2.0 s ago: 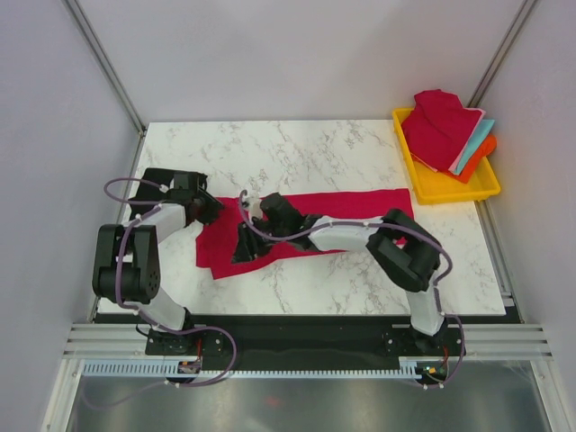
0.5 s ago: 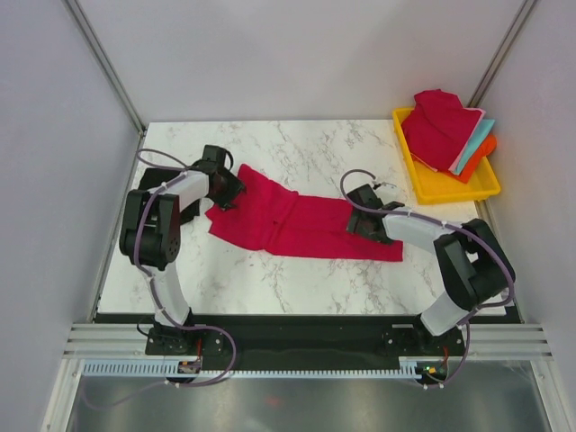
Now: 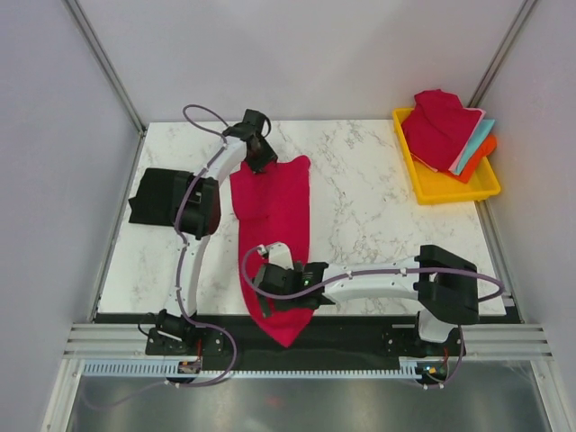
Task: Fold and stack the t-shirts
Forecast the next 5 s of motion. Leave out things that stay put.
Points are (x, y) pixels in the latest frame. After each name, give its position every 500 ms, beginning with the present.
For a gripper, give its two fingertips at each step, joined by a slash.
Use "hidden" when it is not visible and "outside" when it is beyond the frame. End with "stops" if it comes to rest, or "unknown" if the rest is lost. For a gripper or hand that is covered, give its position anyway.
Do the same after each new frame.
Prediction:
crimson t-shirt: (274, 241) (270, 241) (274, 238) (278, 234) (281, 231) (281, 231) (282, 231) (293, 222) (301, 215) stops
robot's left gripper: (266, 172)/(276, 164) (250, 161)/(268, 150) (232, 198)/(251, 186) (243, 207)/(260, 195) (252, 205)/(269, 193) (252, 208)/(269, 196) (252, 208)/(269, 196) (257, 212)/(273, 200) (257, 214)/(277, 199) (248, 256)/(270, 247) (244, 284)/(262, 278)
robot's right gripper: (266, 306)/(292, 295) (294, 211)/(322, 210) (308, 205)/(323, 208) (307, 180)/(307, 180) (317, 149)/(329, 154) (310, 163)/(321, 166) (314, 168)/(314, 168) (333, 143)/(346, 149) (327, 191)/(343, 197) (333, 271)/(346, 272) (325, 300)/(338, 299)

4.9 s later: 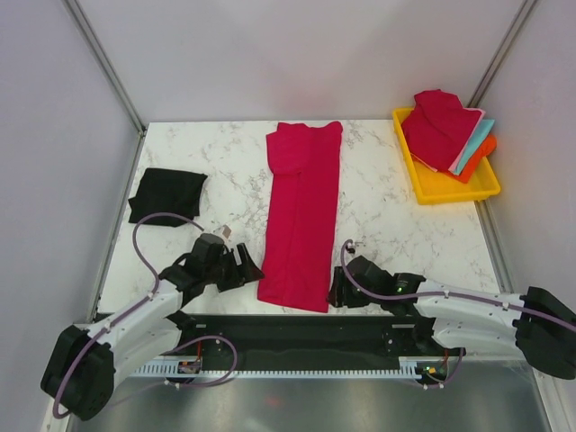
crimson t-shirt: (301, 215) (301, 215) (303, 215) (304, 215) (304, 215) (304, 207) (305, 195) (305, 184) (305, 178) stops
robot's left gripper: (244, 282)/(263, 275) (249, 292)/(264, 288) (264, 300)/(272, 299) (268, 300)/(268, 300) (261, 299)/(278, 296) (272, 295)/(273, 295) (282, 265)/(282, 265) (283, 205)/(283, 205) (286, 176)/(286, 176) (276, 181)/(292, 165) (268, 208)/(279, 198)
robot's right gripper: (327, 300)/(341, 299) (327, 302)/(327, 302) (336, 301)/(336, 301) (336, 300)/(336, 300) (336, 296)/(336, 296) (336, 296)/(336, 296) (338, 261)/(338, 261) (337, 203)/(337, 203) (344, 180)/(344, 180) (333, 164)/(348, 167) (339, 203)/(348, 205)

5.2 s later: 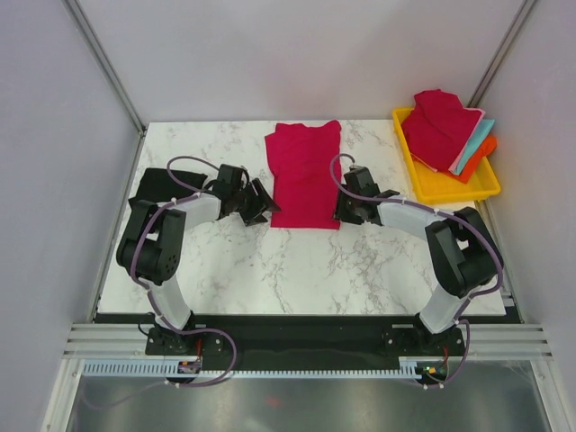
robot's left gripper: (267, 219)/(280, 209) (271, 215)/(278, 210) (275, 213)/(276, 213) (275, 213)/(275, 213) (270, 224)/(273, 223) (267, 231)/(277, 225) (274, 230)/(280, 227) (277, 228)/(277, 228) (279, 223)/(279, 223) (271, 231)/(281, 227) (277, 229)/(281, 227)
robot's right gripper: (333, 217)/(342, 219) (333, 214)/(341, 216) (336, 215)/(338, 215) (337, 212)/(337, 212) (341, 217)/(341, 217) (339, 223)/(346, 224) (338, 224)/(346, 225) (342, 227)/(342, 227) (341, 220)/(341, 220) (341, 224)/(341, 224) (341, 227)/(341, 227)

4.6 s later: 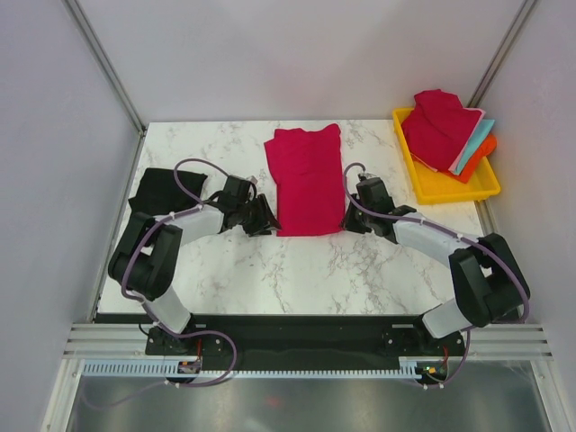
crimson t-shirt: (308, 182) (307, 183) (305, 186) (298, 202) (293, 211) (290, 206) (290, 197) stops
robot's left gripper: (271, 231)/(281, 227) (280, 229)/(280, 229) (280, 230)/(280, 230) (273, 252)/(273, 252) (271, 272)/(271, 272) (269, 247)/(269, 247) (266, 202)/(266, 202) (250, 170)/(260, 158) (246, 169)/(260, 153) (244, 194)/(258, 178) (242, 196)/(259, 179)
robot's right gripper: (341, 225)/(341, 225) (341, 227)/(341, 227) (339, 226)/(339, 226) (339, 239)/(339, 239) (338, 255)/(338, 255) (334, 218)/(334, 218) (319, 172)/(319, 172) (298, 131)/(314, 136) (302, 155)/(320, 159) (306, 171)/(322, 173) (308, 179)/(321, 181)

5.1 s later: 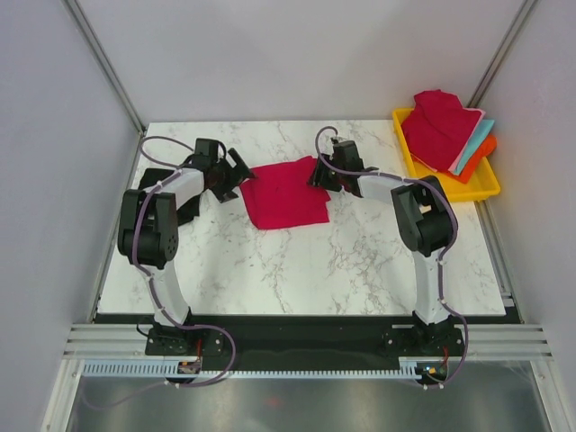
crimson t-shirt: (286, 194) (285, 199) (286, 201) (286, 201) (286, 200) (296, 202) (325, 207) (339, 209) stops
folded black t-shirt: (167, 196) (167, 196) (167, 196) (167, 196) (167, 196) (185, 194) (235, 188) (245, 189) stops
robot's left gripper: (238, 194)/(256, 177) (195, 168)/(222, 159) (176, 182)/(203, 183) (188, 191)/(212, 197) (188, 198)/(196, 201) (205, 200)/(205, 200) (260, 191)/(264, 192) (273, 192)/(300, 190) (305, 184)/(332, 183) (300, 192)/(325, 190) (300, 185)/(324, 182)
robot's right gripper: (309, 183)/(320, 185) (324, 208)/(329, 209) (315, 204)/(323, 207) (313, 203)/(321, 206) (314, 204)/(319, 205) (325, 205)/(325, 205) (358, 213)/(358, 213) (373, 209)/(394, 217) (371, 203)/(388, 212) (369, 191)/(384, 199) (369, 189)/(383, 197)

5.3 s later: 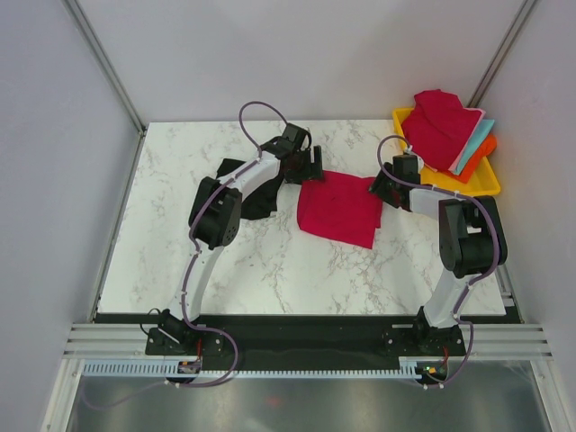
crimson t-shirt: (340, 208) (340, 210) (339, 213) (338, 216) (336, 220) (313, 215) (267, 201) (238, 190) (241, 192) stops
robot's left gripper: (304, 184)/(325, 181) (311, 185)/(325, 183) (321, 187)/(321, 187) (319, 195)/(319, 195) (311, 197)/(311, 197) (296, 205)/(296, 205) (244, 175)/(244, 175) (230, 157)/(230, 157) (225, 163)/(225, 163) (215, 165)/(237, 154) (223, 160)/(241, 151)
robot's right gripper: (370, 190)/(383, 197) (368, 190)/(380, 196) (370, 193)/(371, 193) (366, 196)/(367, 196) (363, 192)/(363, 193) (341, 195)/(342, 196) (288, 176)/(289, 176) (271, 177)/(272, 176) (268, 176)/(269, 176) (267, 168)/(288, 167) (291, 177)/(308, 176)

